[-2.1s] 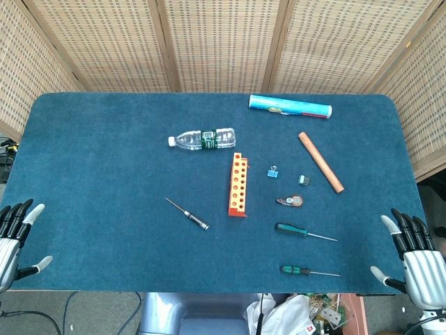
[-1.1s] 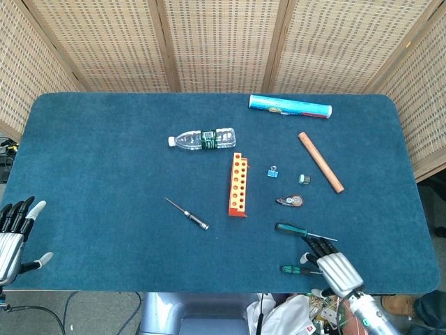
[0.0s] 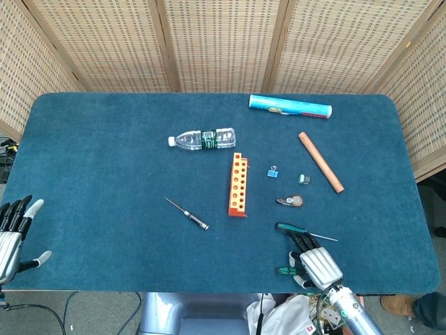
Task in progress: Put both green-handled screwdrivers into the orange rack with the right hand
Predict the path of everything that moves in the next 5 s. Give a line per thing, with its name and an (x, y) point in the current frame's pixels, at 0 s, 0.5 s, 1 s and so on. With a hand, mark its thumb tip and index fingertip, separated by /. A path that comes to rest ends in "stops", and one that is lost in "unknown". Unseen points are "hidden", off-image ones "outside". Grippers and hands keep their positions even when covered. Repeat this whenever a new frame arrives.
small green screwdriver with black-dotted grip: (303, 272) (294, 258) (272, 221) (244, 197) (231, 188) (228, 186) (226, 185) (226, 186) (227, 188) (236, 192) (238, 200)
right robot hand: (295, 277)/(292, 265) (285, 263)/(284, 251) (265, 224)/(266, 210) (237, 198)/(239, 183) (225, 190)/(228, 175) (222, 187)/(224, 173) (218, 186)/(221, 172) (217, 187)/(220, 173) (222, 189)/(224, 175) (233, 192)/(238, 177) (236, 202)/(240, 189)

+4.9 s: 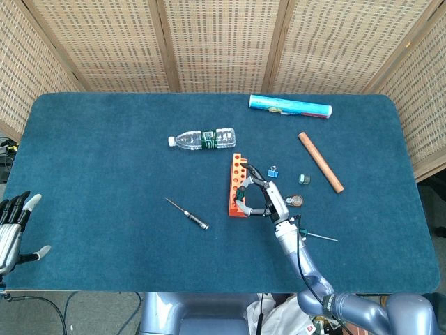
large green screwdriver with black-striped grip: (302, 232) (302, 232) (302, 232) (302, 232) (302, 232) (302, 232) (302, 232) (300, 231) (295, 224) (288, 200) (265, 170)
left robot hand: (49, 247)/(40, 195) (49, 246)/(40, 195) (49, 246)/(40, 195) (47, 246)/(36, 195) (43, 246)/(31, 194) (43, 247)/(32, 195) (42, 246)/(30, 194) (43, 246)/(31, 194) (43, 246)/(31, 194) (45, 247)/(33, 195) (44, 244)/(31, 191)
right robot hand: (237, 201)/(241, 187) (231, 208)/(234, 195) (228, 215)/(228, 181) (250, 215)/(249, 174) (284, 230)/(281, 192) (296, 245)/(293, 217) (292, 238)/(290, 220) (289, 235)/(289, 222) (284, 227)/(284, 214) (277, 201)/(280, 186) (258, 170)/(264, 152)

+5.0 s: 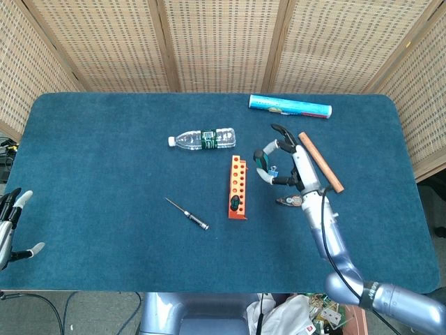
small green screwdriver with black-dotted grip: (235, 204) (235, 204) (235, 204) (235, 204) (235, 204) (234, 204) (234, 206) (234, 209) (234, 211) (236, 215) (236, 216)
large green screwdriver with black-striped grip: (265, 170) (237, 154) (235, 159) (233, 162) (231, 162) (232, 168) (232, 173) (229, 179) (224, 184) stops
orange rack with holes: (238, 188) (238, 188) (238, 188) (238, 188) (238, 188) (237, 188) (232, 189) (228, 192) stops
right robot hand: (258, 170)/(264, 152) (233, 155)/(242, 137) (231, 160)/(239, 143) (229, 163)/(236, 146) (226, 164)/(233, 147) (227, 170)/(233, 153) (229, 177)/(235, 159) (228, 185)/(232, 168) (225, 194)/(229, 178) (223, 196)/(226, 180) (225, 185)/(227, 168)

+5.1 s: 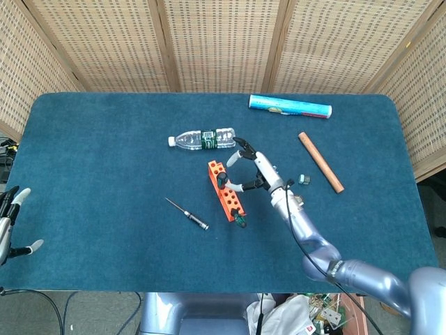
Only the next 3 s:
small green screwdriver with black-dotted grip: (236, 216) (236, 216) (236, 216) (236, 215) (234, 210) (233, 206) (233, 207)
right robot hand: (225, 183)/(228, 165) (252, 202)/(250, 147) (266, 236)/(257, 183) (247, 229)/(241, 179) (235, 220)/(232, 169) (232, 210)/(232, 158) (273, 212)/(271, 161)

